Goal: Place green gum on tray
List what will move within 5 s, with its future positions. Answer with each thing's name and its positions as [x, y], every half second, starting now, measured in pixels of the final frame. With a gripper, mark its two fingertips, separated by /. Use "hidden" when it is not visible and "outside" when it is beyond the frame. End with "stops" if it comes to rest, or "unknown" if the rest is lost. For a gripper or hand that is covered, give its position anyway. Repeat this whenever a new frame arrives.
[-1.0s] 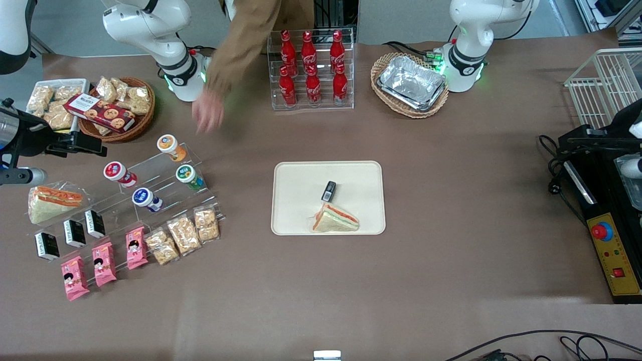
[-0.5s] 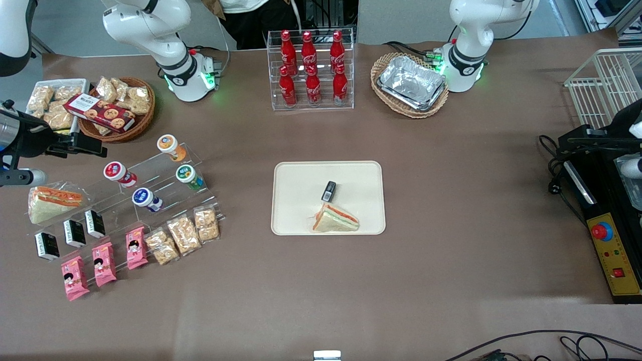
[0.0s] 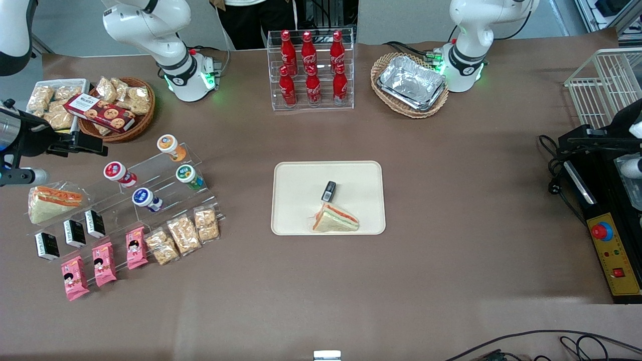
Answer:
green gum bottle: [190, 176] [190, 176] [190, 176] [190, 176] [190, 176] [190, 176] [190, 176] [190, 177] [192, 178] [188, 175] [173, 164]
gripper: [70, 153]/[106, 152] [75, 145]/[110, 144] [131, 151]/[163, 147] [154, 160]/[184, 158] [164, 166]/[192, 165] [177, 175]/[205, 172] [179, 176]/[206, 173] [177, 175]/[204, 173] [177, 175]/[203, 172] [182, 176]/[199, 173] [160, 162]/[179, 159]

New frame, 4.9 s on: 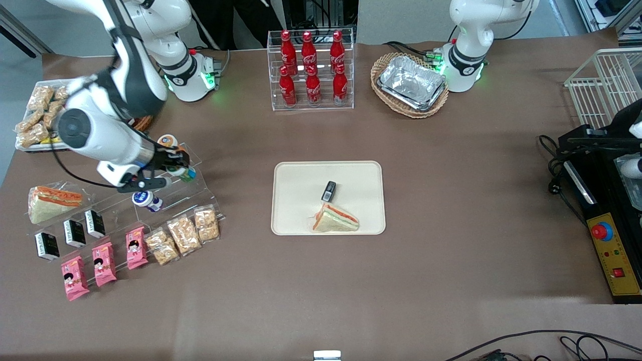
green gum bottle: [182, 170] [155, 147] [149, 124] [213, 127] [259, 143] [282, 163] [288, 174] stops
gripper: [170, 169]/[188, 166] [132, 140]/[152, 136] [125, 117]/[148, 113] [199, 118]/[220, 116] [248, 136]/[268, 134] [274, 158]/[291, 157] [282, 170]/[298, 170] [281, 173]/[301, 172] [267, 174]/[295, 174] [188, 156]/[220, 154] [104, 140]/[139, 140]

